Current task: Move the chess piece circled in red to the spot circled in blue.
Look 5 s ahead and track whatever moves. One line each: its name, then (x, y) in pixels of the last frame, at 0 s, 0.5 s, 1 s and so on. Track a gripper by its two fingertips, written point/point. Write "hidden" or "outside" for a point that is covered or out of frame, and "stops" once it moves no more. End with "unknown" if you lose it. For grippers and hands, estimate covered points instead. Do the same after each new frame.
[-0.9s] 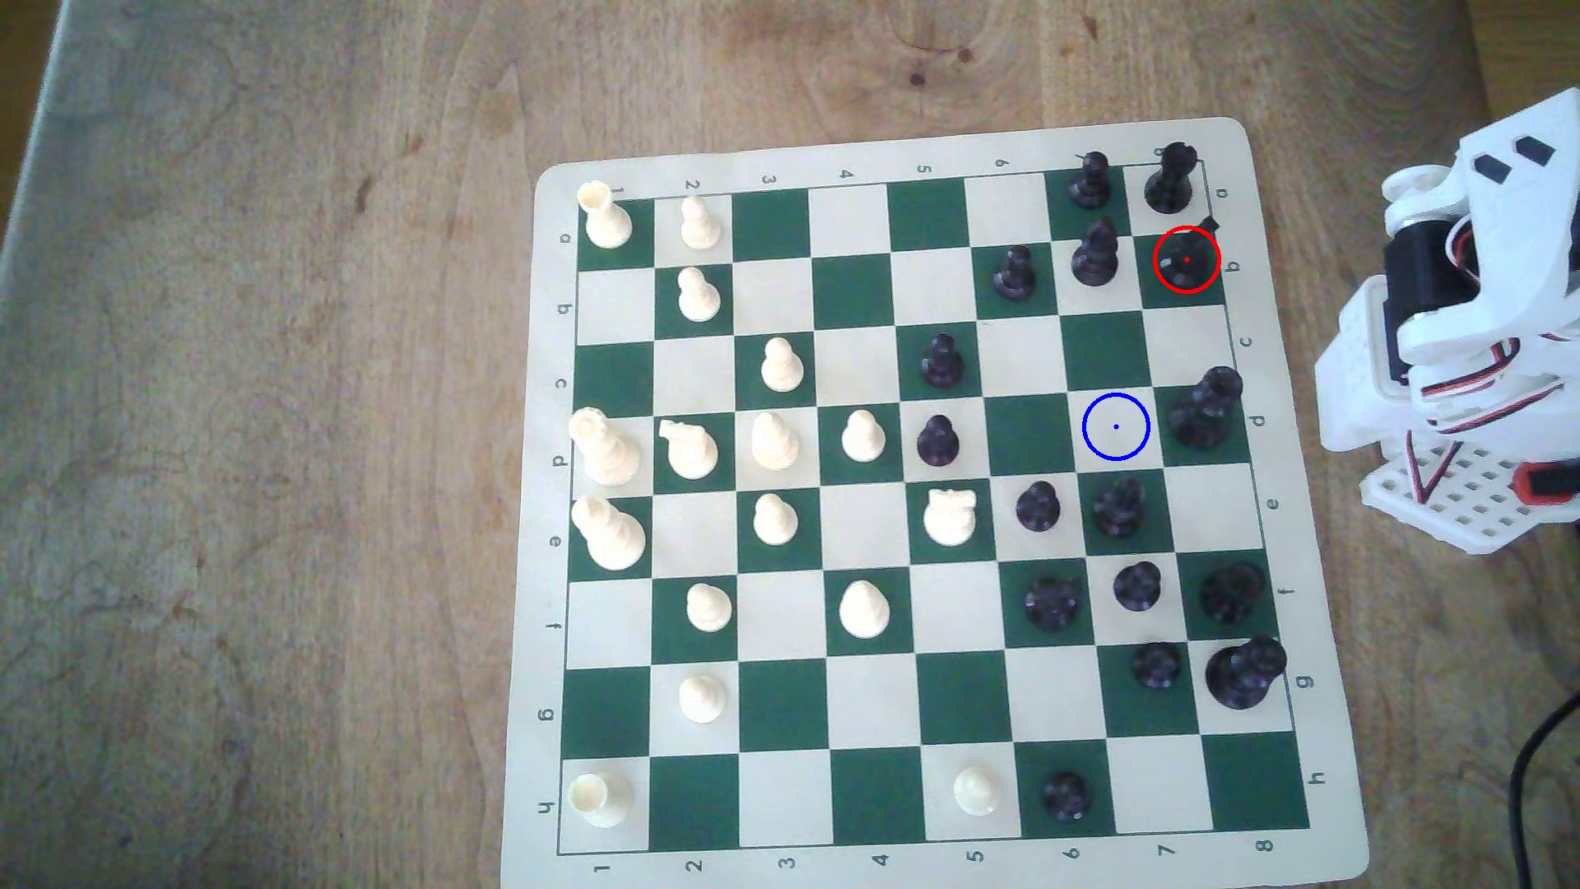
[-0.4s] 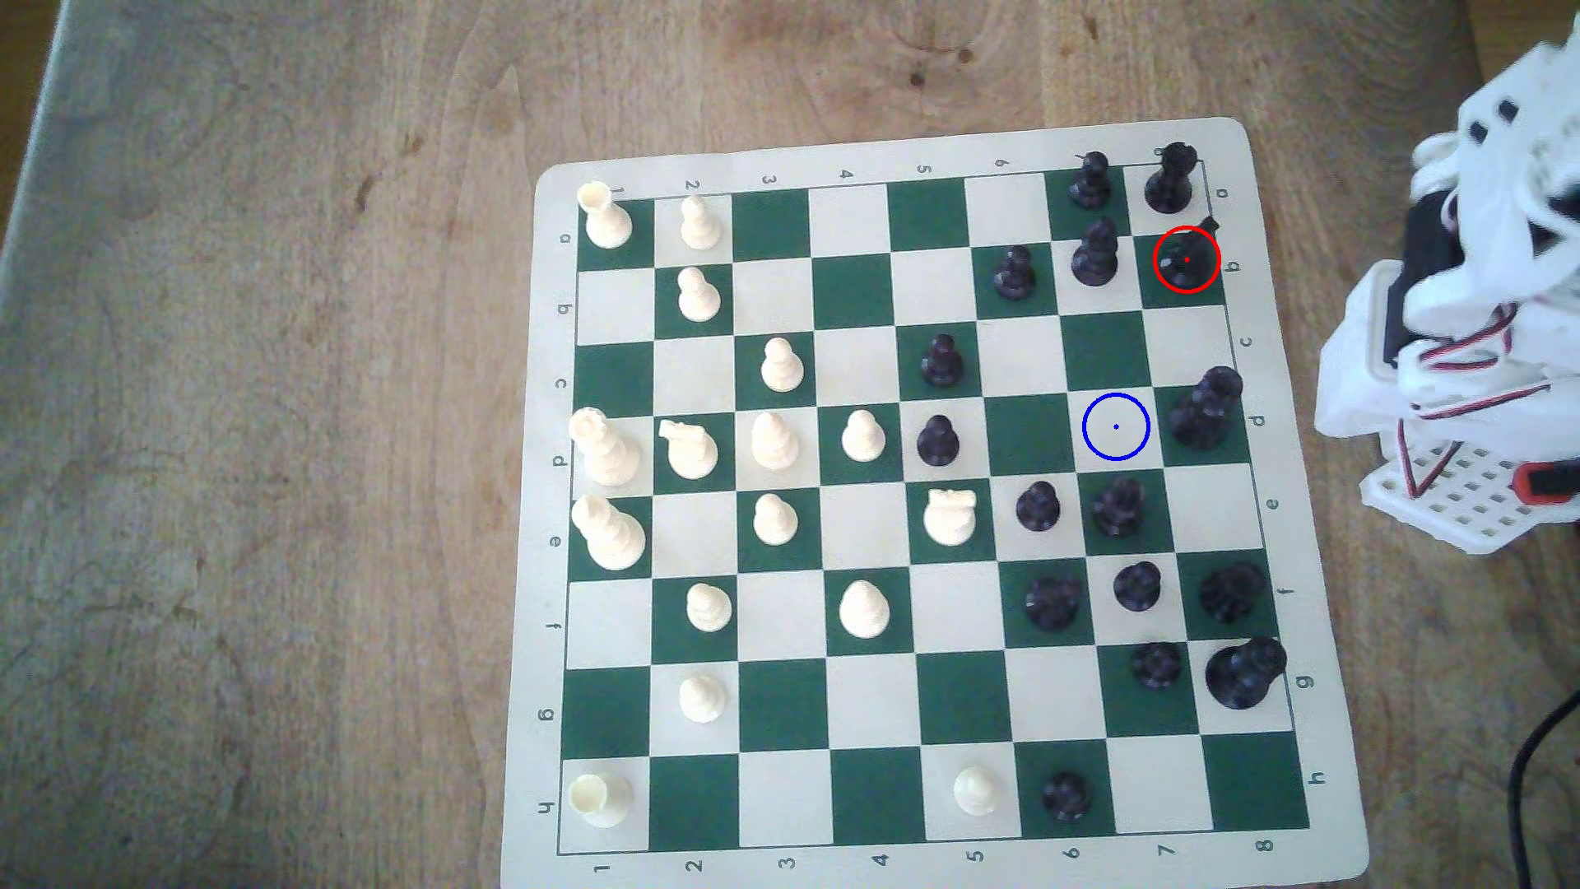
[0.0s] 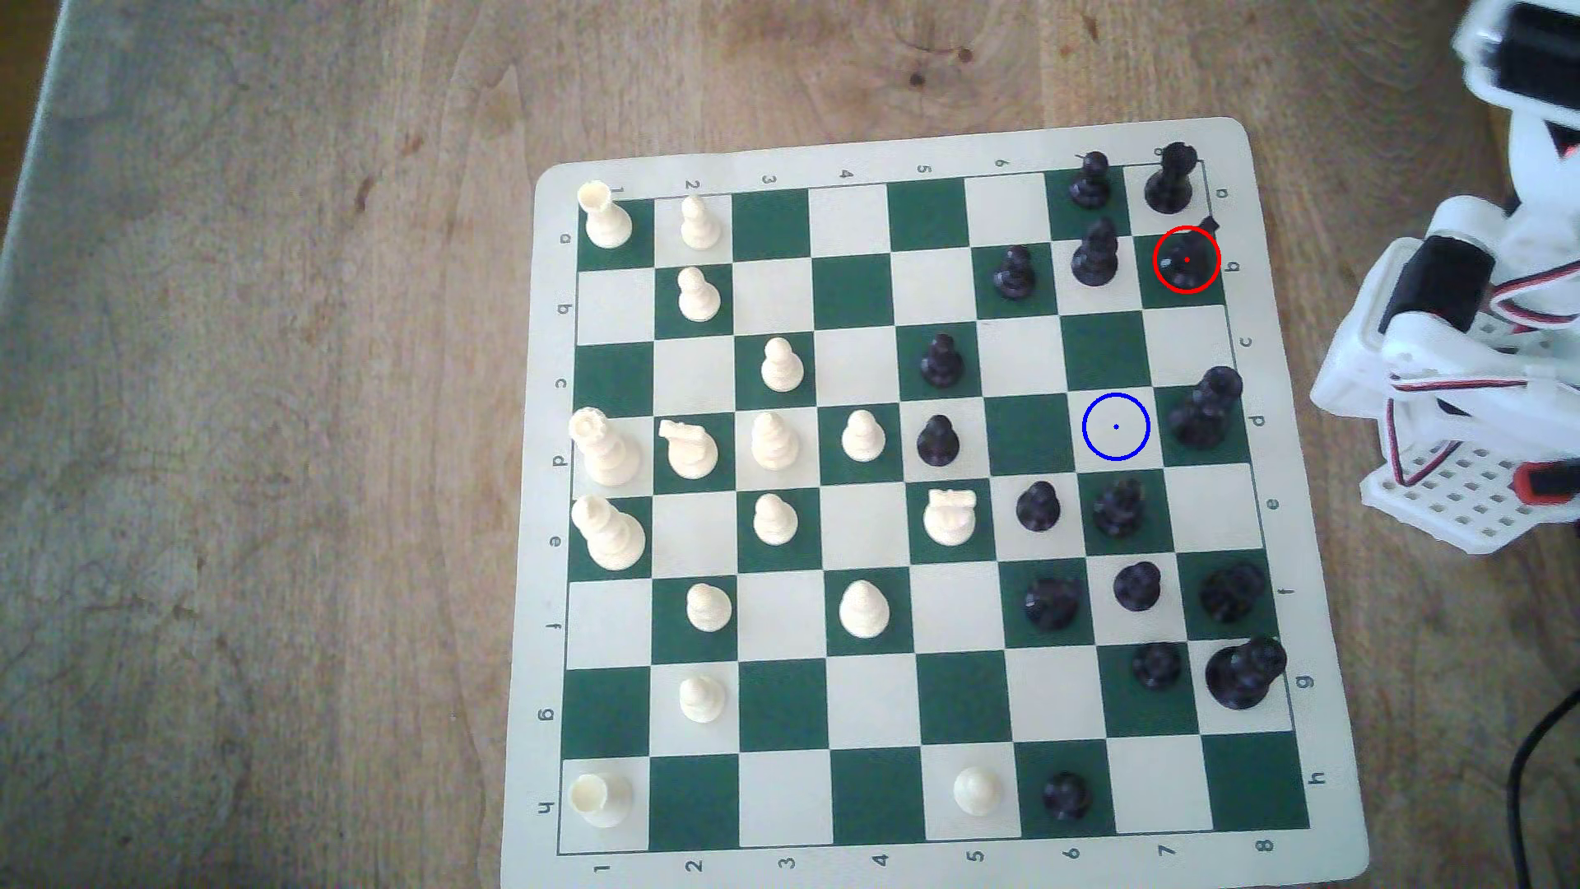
black chess knight: (1190, 252) (1190, 252) (1190, 252) (1190, 252) (1190, 252) (1190, 252) (1190, 252) (1190, 252) (1190, 252) (1182, 240) (1160, 223)
gripper: outside outside (1238, 109)/(1238, 109) (1218, 162)/(1207, 161) (1231, 173)/(1180, 162) (1251, 202)/(1250, 202) (1235, 235)/(1232, 235) (1221, 235)/(1194, 237) (1207, 230)/(1180, 231) (1208, 235)/(1201, 235) (1169, 178)/(1163, 180)

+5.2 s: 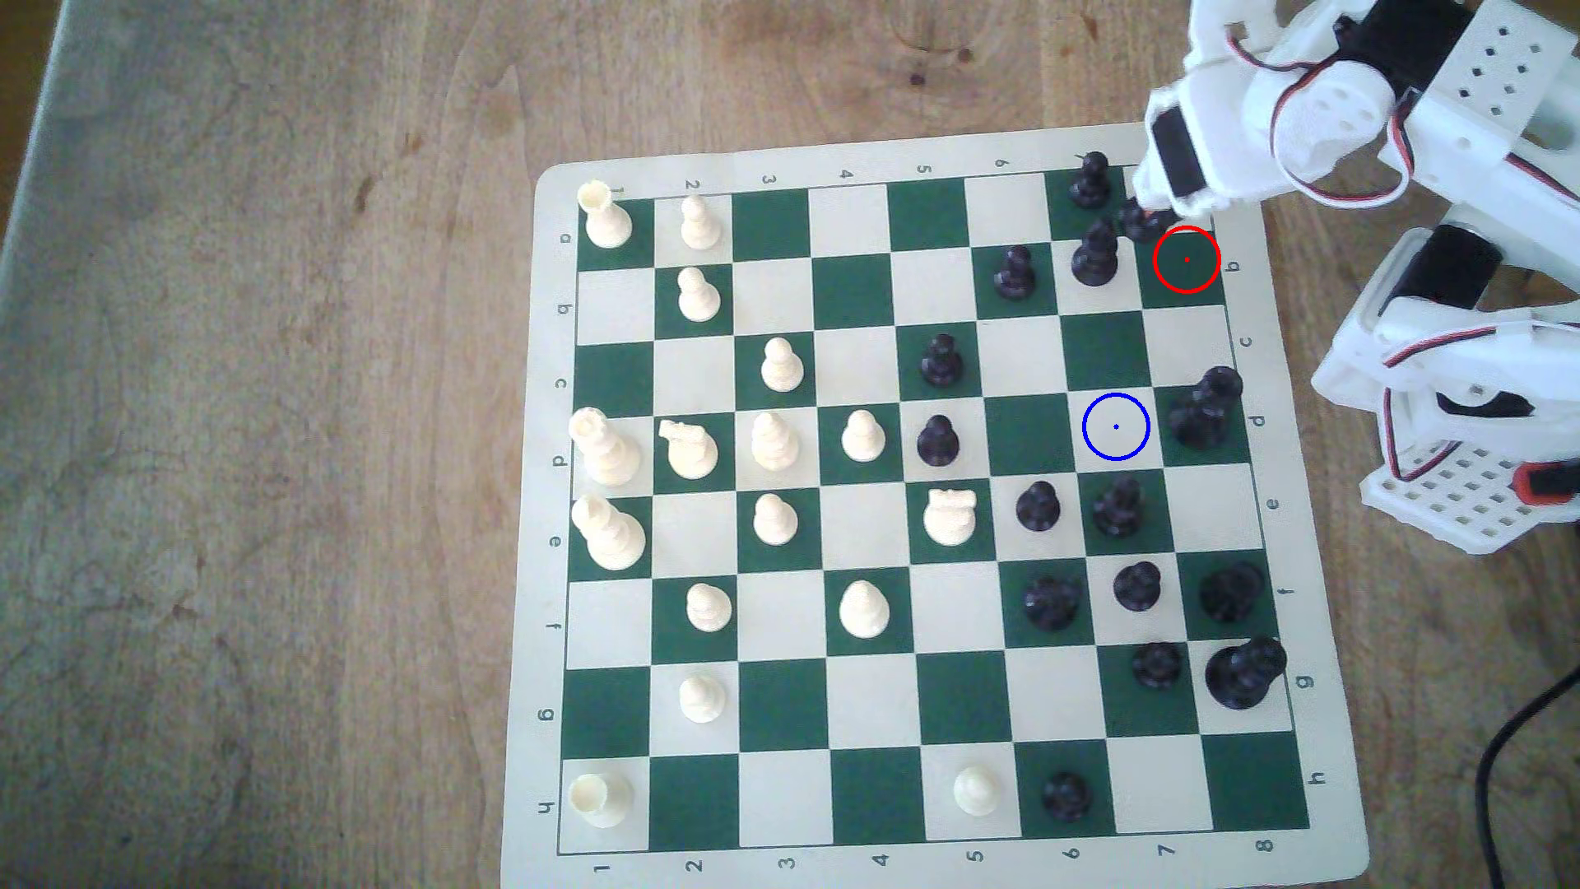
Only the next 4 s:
black chess knight: (1143, 215) (1141, 294) (1123, 395) (1126, 415) stops
gripper: (1160, 188)/(1155, 191) (1146, 272)/(1143, 277) (1121, 376)/(1120, 382) (1119, 406)/(1119, 413) (1110, 399)/(1110, 405) (1112, 397)/(1112, 403) (1112, 404)/(1112, 410) (1110, 407)/(1107, 441) (1086, 376)/(1081, 413)

